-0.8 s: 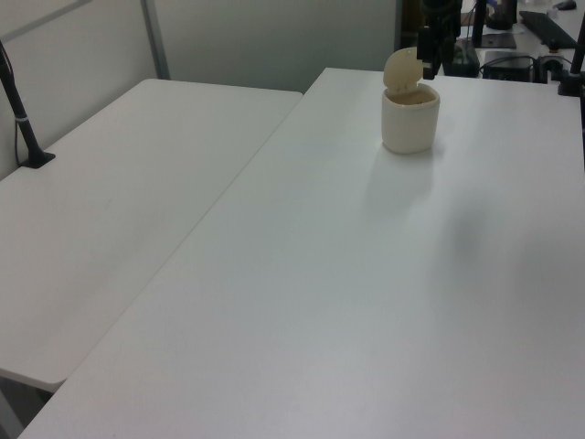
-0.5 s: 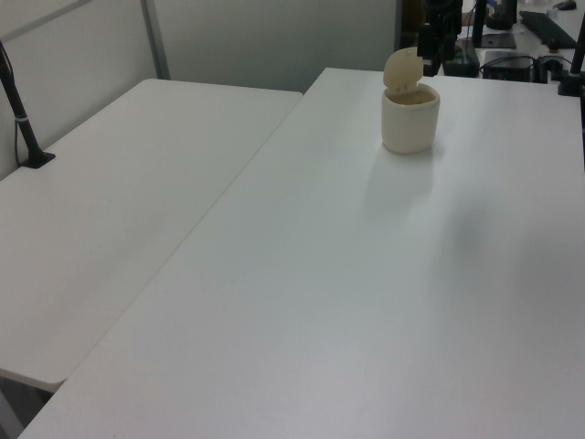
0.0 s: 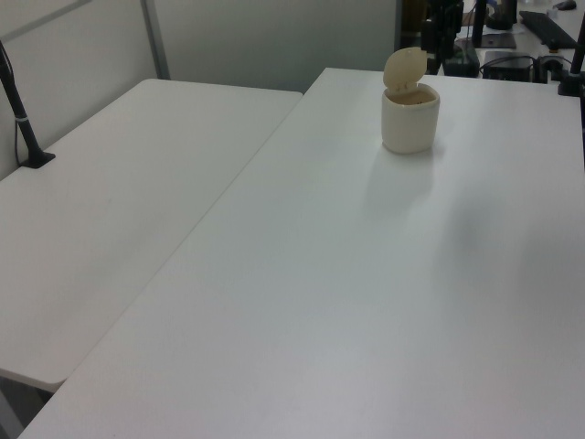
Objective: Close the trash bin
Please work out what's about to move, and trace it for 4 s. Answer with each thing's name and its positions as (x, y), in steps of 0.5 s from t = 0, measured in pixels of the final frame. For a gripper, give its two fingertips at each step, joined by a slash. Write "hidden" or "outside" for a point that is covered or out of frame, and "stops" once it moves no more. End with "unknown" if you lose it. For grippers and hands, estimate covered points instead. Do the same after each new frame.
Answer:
white trash bin lid: (406, 69) (406, 69) (406, 69) (406, 69) (407, 73) (410, 83) (411, 93) stops
gripper: (447, 58)/(433, 70) (417, 32)/(415, 32) (396, 29)/(396, 29) (396, 33)/(396, 33) (407, 57)/(407, 57) (411, 77)/(411, 77) (410, 98)/(410, 98) (410, 99)/(410, 99) (413, 89)/(407, 92)

